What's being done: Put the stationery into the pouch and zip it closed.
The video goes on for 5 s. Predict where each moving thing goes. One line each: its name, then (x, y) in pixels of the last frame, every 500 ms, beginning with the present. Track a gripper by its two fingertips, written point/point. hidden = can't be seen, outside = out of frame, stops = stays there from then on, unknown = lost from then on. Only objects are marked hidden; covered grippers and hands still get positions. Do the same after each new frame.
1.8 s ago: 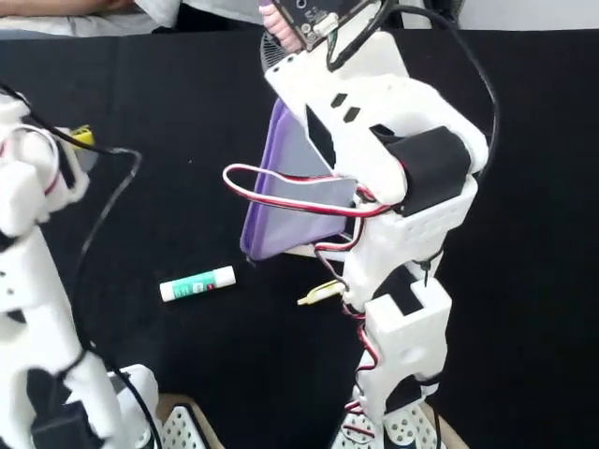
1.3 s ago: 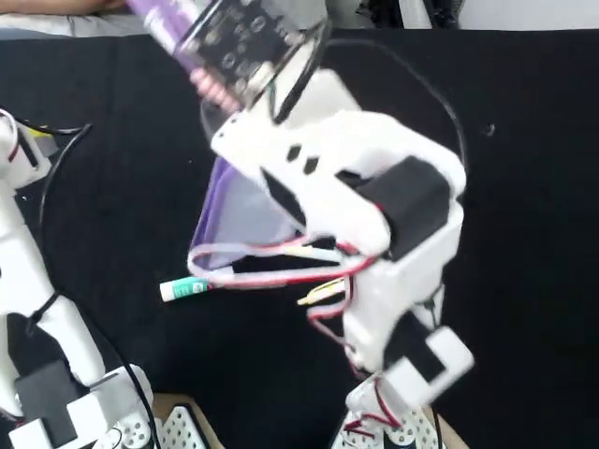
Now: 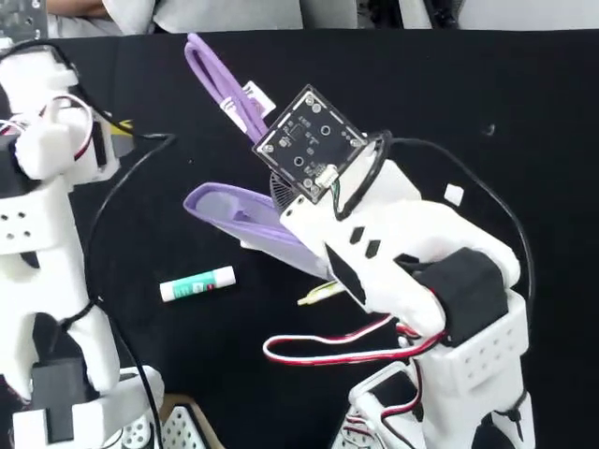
purple mesh pouch: (271, 229) (271, 230) (283, 243) (282, 242) (281, 240) (280, 239) (280, 239) (278, 239) (270, 237) (265, 237) (264, 240)
left gripper: (92, 122)/(131, 123) (157, 129)/(197, 133) (157, 184)/(216, 195) (154, 192)/(213, 202) (151, 200)/(209, 209) (159, 204)/(217, 213) (175, 205)/(234, 216) (197, 213)/(238, 217) (206, 213)/(215, 215) (198, 210)/(207, 213) (197, 210)/(206, 212)
right gripper: (275, 172)/(290, 161) (277, 170)/(292, 159) (295, 162)/(311, 152) (293, 160)/(309, 150) (292, 158)/(308, 148) (291, 157)/(307, 147) (290, 157)/(306, 147) (290, 157)/(306, 147) (292, 161)/(310, 150) (305, 181)/(337, 164) (312, 213)/(366, 165)

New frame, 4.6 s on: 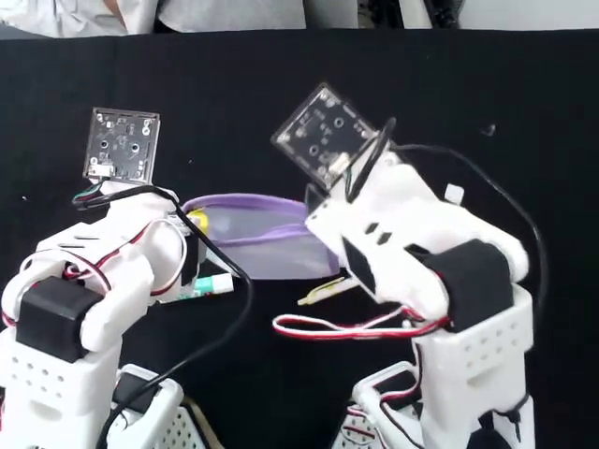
purple mesh pouch: (264, 237) (264, 241) (264, 234) (262, 236) (260, 238) (269, 215) (285, 176) (354, 154) (356, 159) stops
left gripper: (197, 210)/(205, 212) (197, 210)/(207, 212) (195, 207)/(204, 210) (194, 206)/(203, 209) (193, 205)/(202, 208) (162, 197)/(196, 197) (109, 183)/(188, 179) (131, 208)/(183, 213) (161, 239)/(192, 262) (193, 272)/(210, 312) (202, 263)/(213, 296)
right gripper: (308, 185)/(343, 166) (314, 220)/(372, 165) (337, 249)/(392, 190) (321, 246)/(359, 210) (306, 243)/(326, 230) (307, 225)/(320, 220) (320, 198)/(333, 190) (379, 173)/(393, 168) (378, 166)/(393, 163) (379, 170)/(394, 166) (380, 173)/(395, 169)

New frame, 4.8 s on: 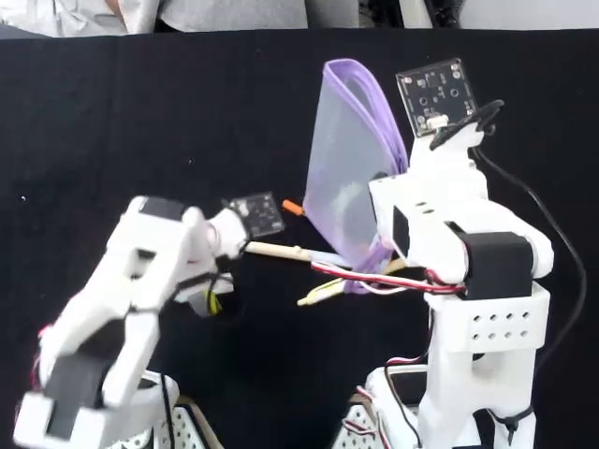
purple mesh pouch: (356, 163) (355, 164) (353, 165) (339, 169) (319, 174) (312, 176) (311, 176) (307, 177) (311, 176) (327, 172) (342, 168)
green and white glue stick: (196, 288) hidden hidden hidden (201, 73) (250, 70) (277, 85) (258, 85) (276, 112) (300, 157) (324, 202)
left gripper: (204, 274)/(215, 311) (200, 248)/(211, 274) (196, 221)/(206, 237) (189, 150)/(210, 156) (188, 65)/(225, 60) (230, 58)/(268, 48) (261, 76)/(302, 76) (241, 74)/(279, 74) (242, 91)/(278, 93) (220, 113)/(259, 116) (198, 134)/(239, 139)
right gripper: (380, 172)/(395, 168) (379, 174)/(394, 170) (378, 176)/(393, 171) (361, 185)/(376, 180) (338, 198)/(352, 191) (329, 203)/(343, 195) (329, 203)/(343, 195) (328, 203)/(342, 195) (333, 199)/(347, 192) (348, 191)/(362, 185) (363, 183)/(378, 178)

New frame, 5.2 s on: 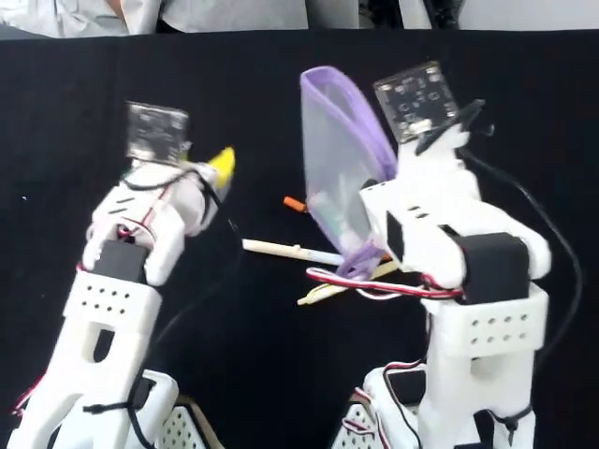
purple mesh pouch: (348, 166) (380, 151) (405, 138) (405, 138) (408, 142) (407, 143) (393, 150) (363, 161) (333, 173) (321, 178) (329, 176)
green and white glue stick: (334, 220) (361, 206) (382, 195) (382, 195) (384, 200) (383, 204) (381, 206) hidden hidden hidden (332, 224)
cream pen with translucent cap: (301, 252) (301, 253) (302, 253) (304, 253) (300, 239) (292, 184) (288, 114) (292, 100) (297, 85) (281, 75) (270, 83)
left gripper: (189, 143)/(231, 149) (240, 192)/(265, 212) (283, 234)/(294, 261) (296, 241)/(301, 258) (294, 233)/(298, 247) (284, 188)/(292, 200) (279, 130)/(296, 138) (282, 108)/(306, 114) (286, 86)/(316, 89) (272, 71)/(299, 73) (261, 79)/(294, 82)
right gripper: (369, 180)/(384, 175) (398, 168)/(413, 165) (422, 158)/(437, 156) (422, 158)/(437, 156) (422, 163)/(437, 160) (421, 165)/(436, 162) (408, 171)/(423, 168) (379, 182)/(393, 177) (349, 194)/(363, 187) (337, 198)/(351, 191) (346, 195)/(360, 188)

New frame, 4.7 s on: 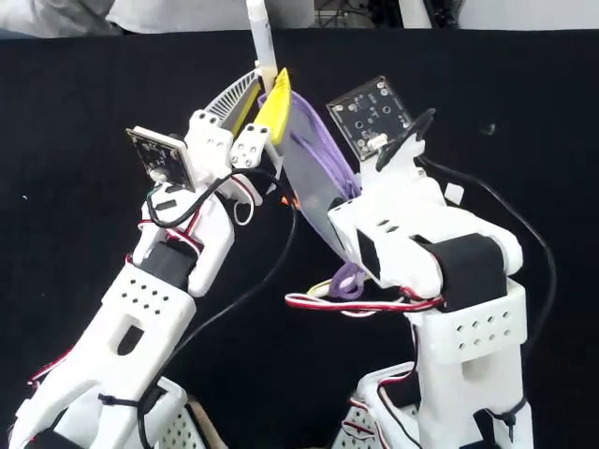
purple mesh pouch: (321, 178) (332, 175) (332, 174) (349, 167) (427, 153) (457, 154) stops
green and white glue stick: hidden (332, 224) (332, 223) (343, 220) (406, 211) (431, 212) stops
cream pen with translucent cap: (270, 72) (278, 103) (308, 170) (319, 164) (397, 149) (428, 151) stops
orange and black marker: (338, 225) (338, 225) (338, 225) (338, 225) (338, 225) (338, 225) (338, 225) (337, 231) (337, 238) (336, 230) (332, 193)
left gripper: (261, 66)/(285, 68) (270, 85)/(306, 90) (282, 83)/(324, 92) (178, 47)/(223, 41) (218, 59)/(259, 57) (267, 109)/(301, 119) (297, 158)/(320, 178) (313, 181)/(325, 207) (319, 194)/(322, 224) (317, 202)/(317, 232) (313, 189)/(315, 205)
right gripper: (337, 198)/(351, 191) (349, 195)/(363, 187) (350, 194)/(364, 186) (368, 183)/(383, 178) (443, 174)/(458, 172) (473, 169)/(488, 168) (472, 166)/(486, 165) stops

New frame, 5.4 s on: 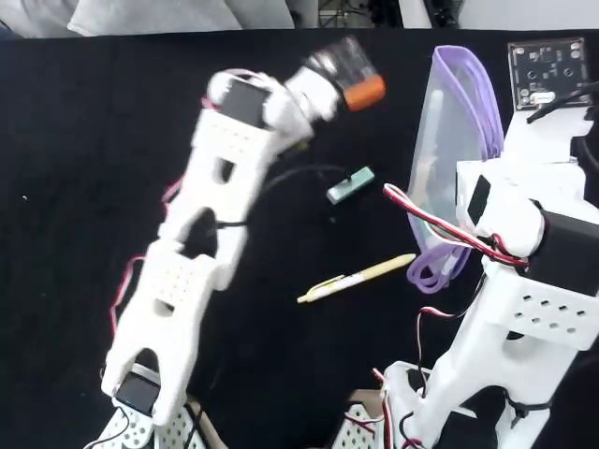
purple mesh pouch: (455, 156) (423, 158) (395, 162) (370, 168) (347, 175) (328, 182) (314, 187) (314, 190) (307, 194) (300, 198) (295, 201)
green and white glue stick: (430, 214) (404, 218) (381, 223) (363, 232) (346, 240) (335, 245) (326, 252) (326, 254) (323, 256) (320, 258) (318, 260)
cream pen with translucent cap: (428, 153) (395, 158) (366, 164) (342, 173) (319, 182) (302, 192) (290, 198) (290, 201) (287, 205) (285, 210) (283, 213)
orange and black marker: (311, 112) (267, 43) (232, 5) (210, 14) (195, 22) (211, 28) (191, 67) (197, 71) (219, 102) (240, 134) (257, 159)
left gripper: (292, 123)/(299, 140) (256, 62)/(273, 68) (226, 30)/(251, 30) (207, 43)/(234, 43) (195, 56)/(223, 55) (210, 71)/(236, 68) (190, 109)/(217, 109) (212, 107)/(237, 102) (221, 116)/(250, 114) (231, 125)/(263, 127) (238, 132)/(273, 137)
right gripper: (473, 163)/(488, 162) (440, 163)/(455, 160) (411, 165)/(426, 161) (389, 172)/(404, 167) (368, 179)/(383, 174) (349, 190)/(363, 183) (336, 195)/(350, 188) (335, 199)/(349, 192) (326, 205)/(340, 197) (316, 211)/(330, 202) (309, 216)/(323, 207)

